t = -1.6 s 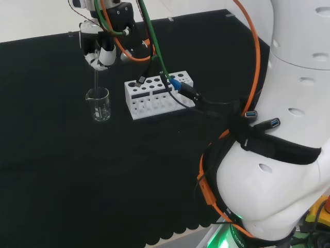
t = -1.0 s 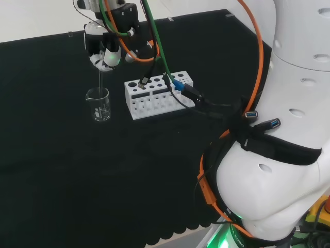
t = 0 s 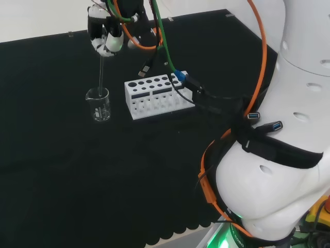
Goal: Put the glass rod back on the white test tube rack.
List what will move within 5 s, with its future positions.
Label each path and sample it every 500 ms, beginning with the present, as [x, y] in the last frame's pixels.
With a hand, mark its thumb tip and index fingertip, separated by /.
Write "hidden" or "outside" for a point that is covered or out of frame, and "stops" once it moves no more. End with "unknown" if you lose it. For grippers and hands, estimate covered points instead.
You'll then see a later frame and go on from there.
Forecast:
clear glass rod: [102, 67] [110, 58] [119, 50] [130, 42] [143, 35] [150, 31] [156, 31] [159, 35] [155, 39] [151, 42] [150, 46]
black and white robot hand: [100, 51]/[99, 46] [109, 43]/[109, 38] [119, 35]/[118, 30] [131, 27]/[130, 21] [144, 21]/[143, 15] [151, 17]/[151, 11] [157, 17]/[157, 11] [159, 22]/[159, 16] [155, 25]/[155, 20] [152, 28]/[151, 22] [150, 32]/[149, 27]

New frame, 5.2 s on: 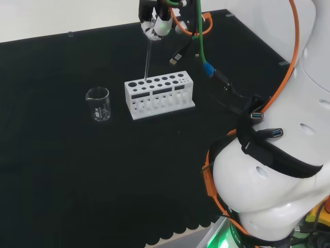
clear glass rod: [150, 48] [149, 52] [146, 53] [145, 52] [145, 51] [147, 52] [150, 55] [150, 56] [149, 57] stops
black and white robot hand: [148, 35]/[148, 29] [147, 39]/[147, 33] [145, 40]/[144, 34] [144, 39]/[143, 33] [144, 38]/[144, 32] [146, 38]/[146, 32] [149, 42]/[149, 36] [150, 43]/[149, 38] [148, 44]/[148, 38] [146, 44]/[145, 39] [146, 42]/[145, 37]

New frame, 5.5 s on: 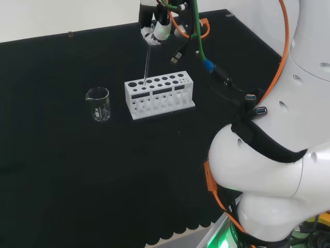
clear glass rod: [148, 53] [149, 54] [148, 56] [147, 60] [146, 64] [144, 68] [145, 70] [145, 72] stops
black and white robot hand: [147, 39]/[147, 34] [148, 40]/[148, 35] [147, 43]/[146, 37] [146, 46]/[145, 41] [145, 50]/[144, 45] [143, 52]/[142, 47] [145, 54]/[144, 49] [145, 56]/[144, 51] [143, 57]/[141, 52] [142, 56]/[137, 50] [143, 53]/[136, 45]

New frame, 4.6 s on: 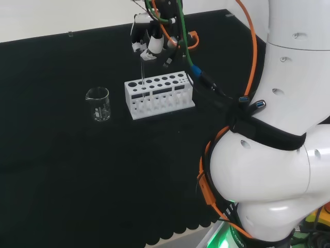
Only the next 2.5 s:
black and white robot hand: [142, 56]/[137, 49] [143, 53]/[136, 44] [147, 47]/[139, 37] [152, 40]/[144, 29] [155, 34]/[152, 28] [154, 31]/[153, 26]

